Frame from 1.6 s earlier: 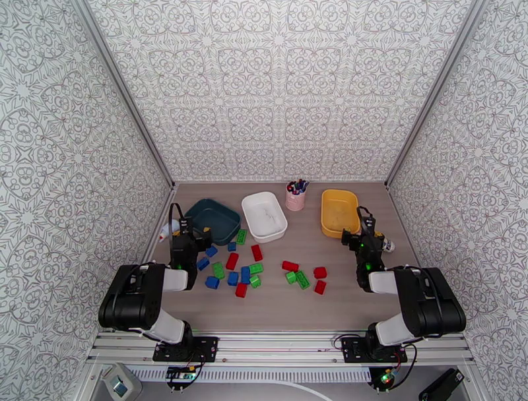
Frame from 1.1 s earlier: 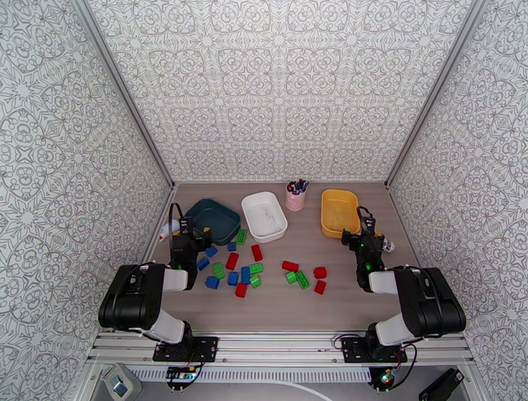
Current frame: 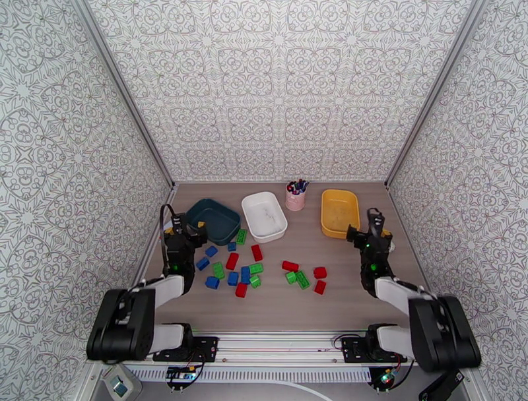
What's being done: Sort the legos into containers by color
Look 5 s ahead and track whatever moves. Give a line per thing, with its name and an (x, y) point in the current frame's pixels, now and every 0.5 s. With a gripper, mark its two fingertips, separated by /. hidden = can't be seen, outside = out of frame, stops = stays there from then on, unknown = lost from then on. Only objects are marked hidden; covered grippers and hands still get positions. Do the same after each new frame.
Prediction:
small red lego brick: (320, 272) (320, 272) (320, 272) (320, 272) (320, 272) (321, 273) (338, 239) (338, 227) (329, 225) stops
left gripper: (168, 229)/(201, 224) (207, 239)/(227, 243) (247, 249)/(252, 262) (274, 253)/(277, 268) (274, 253)/(277, 268) (279, 253)/(281, 268) (301, 226)/(304, 241) (309, 224)/(311, 238) (301, 233)/(302, 249) (286, 245)/(288, 261) (285, 249)/(288, 265)
right gripper: (351, 227)/(386, 232) (337, 244)/(356, 241) (322, 262)/(326, 249) (311, 276)/(315, 262) (315, 273)/(320, 264) (317, 274)/(324, 269) (334, 239)/(341, 235) (335, 220)/(342, 210) (334, 227)/(339, 214) (318, 272)/(322, 258) (314, 286)/(319, 273)

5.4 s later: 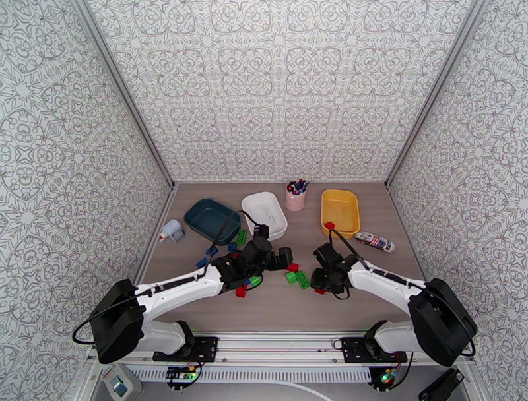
red lego brick: (320, 287) (326, 285) (343, 234) (346, 228) hidden (347, 225) stops
long red lego brick: (290, 266) (290, 266) (290, 266) (290, 266) (290, 266) (290, 266) (290, 267) (295, 265) (307, 248) (334, 231) (348, 220)
left gripper: (285, 249)/(288, 265) (290, 252)/(293, 267) (314, 222)/(316, 237) (297, 230)/(299, 244) (273, 238)/(276, 252) (248, 250)/(254, 263) (245, 256)/(251, 269) (251, 257)/(256, 271) (282, 239)/(285, 254) (309, 219)/(312, 234) (313, 213)/(316, 229)
right gripper: (314, 287)/(323, 280) (320, 285)/(328, 281) (338, 234)/(346, 230) (334, 222)/(340, 213) (310, 231)/(313, 218) (282, 267)/(281, 254) (284, 273)/(285, 262) (290, 267)/(295, 260) (303, 249)/(309, 244) (329, 231)/(336, 226) (342, 219)/(349, 212)

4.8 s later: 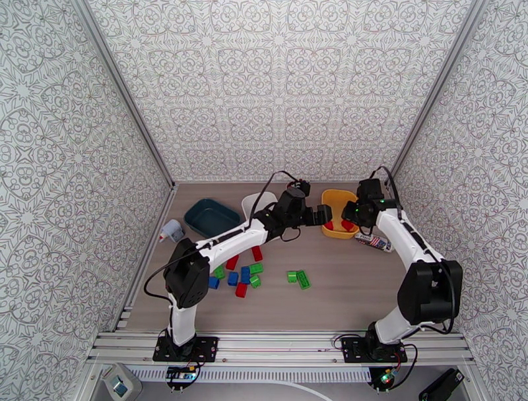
long red lego brick: (351, 221) (345, 219) (340, 218) (337, 217) (337, 217) (337, 217) (337, 217) (337, 217) hidden (337, 217) hidden
long red lego brick: (257, 252) (257, 252) (257, 252) (257, 252) (257, 252) (257, 252) (257, 252) hidden hidden (339, 209) (339, 204)
left gripper: (325, 206)/(328, 222) (294, 223)/(298, 239) (264, 241)/(268, 256) (246, 251)/(250, 265) (236, 257)/(242, 270) (226, 262)/(233, 275) (225, 262)/(232, 275) (229, 247)/(235, 259) (283, 223)/(286, 237) (321, 210)/(320, 226) (296, 217)/(296, 233)
right gripper: (345, 220)/(351, 215) (338, 216)/(345, 208) (332, 211)/(338, 200) (311, 221)/(317, 210) (279, 241)/(288, 232) (248, 260)/(258, 253) (251, 258)/(260, 254) (249, 249)/(257, 246) (305, 230)/(312, 225) (330, 212)/(336, 203) (311, 222)/(315, 209)

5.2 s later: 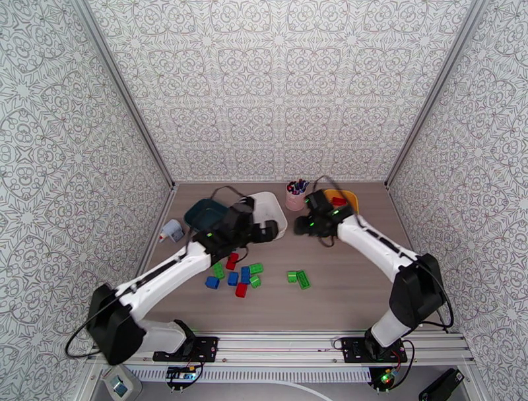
red lego brick: (241, 290) (241, 290) hidden hidden hidden hidden hidden hidden hidden (340, 209) (340, 209)
left gripper: (272, 222)/(275, 238) (224, 232)/(230, 244) (199, 234)/(207, 244) (194, 234)/(202, 244) (194, 235)/(202, 245) (237, 235)/(243, 248) (294, 224)/(295, 239) (306, 217)/(306, 232) (276, 226)/(277, 242) (243, 245)/(244, 260) (237, 254)/(238, 268)
right gripper: (296, 233)/(299, 219) (252, 281)/(252, 267) (232, 304)/(234, 291) (229, 301)/(234, 290) (229, 300)/(236, 292) (272, 270)/(278, 263) (318, 237)/(324, 230) (332, 213)/(338, 204) (313, 220)/(317, 208) (271, 245)/(274, 231) (269, 266)/(270, 252)

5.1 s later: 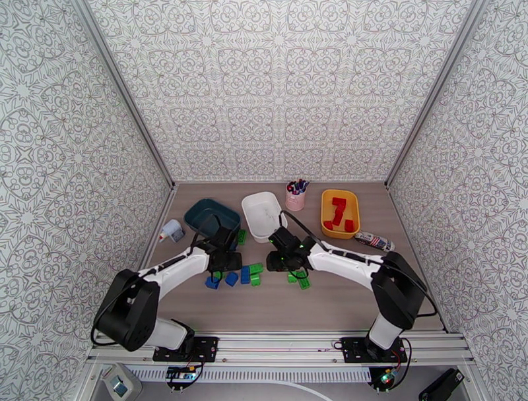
long red lego brick: hidden (233, 262) (237, 263) hidden hidden (320, 220) (335, 224) (344, 229) stops
left gripper: (238, 255)/(238, 269) (230, 262)/(241, 265) (233, 263)/(244, 266) (249, 255)/(257, 260) (279, 237)/(283, 245) (318, 214)/(319, 223) (332, 205)/(333, 218) (315, 210)/(317, 225) (278, 230)/(280, 246) (255, 250)/(259, 265) (255, 252)/(260, 267)
right gripper: (270, 269)/(271, 255) (270, 269)/(271, 255) (275, 268)/(277, 254) (291, 260)/(294, 246) (311, 251)/(316, 237) (327, 249)/(333, 235) (330, 256)/(336, 241) (322, 264)/(327, 249) (298, 286)/(299, 271) (296, 289)/(298, 275) (300, 286)/(306, 278)

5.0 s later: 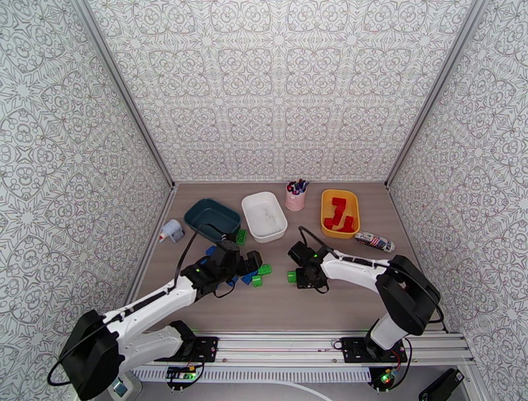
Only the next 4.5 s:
small green lego brick: (292, 276) (292, 276) (292, 276) (292, 276) (292, 276) (292, 276) (292, 276) (289, 269) (279, 240) (271, 229)
left gripper: (255, 252)/(260, 267) (250, 244)/(255, 258) (245, 235)/(250, 248) (242, 238)/(248, 251) (254, 243)/(258, 257) (265, 247)/(268, 261) (260, 246)/(265, 260) (255, 245)/(259, 259) (249, 233)/(255, 247) (244, 229)/(250, 242)
right gripper: (300, 285)/(307, 278) (287, 258)/(293, 251) (273, 230)/(279, 224) (264, 218)/(269, 205) (276, 243)/(280, 230) (287, 274)/(290, 260) (287, 276)/(293, 269) (283, 270)/(292, 266) (274, 234)/(280, 225) (268, 223)/(272, 210)

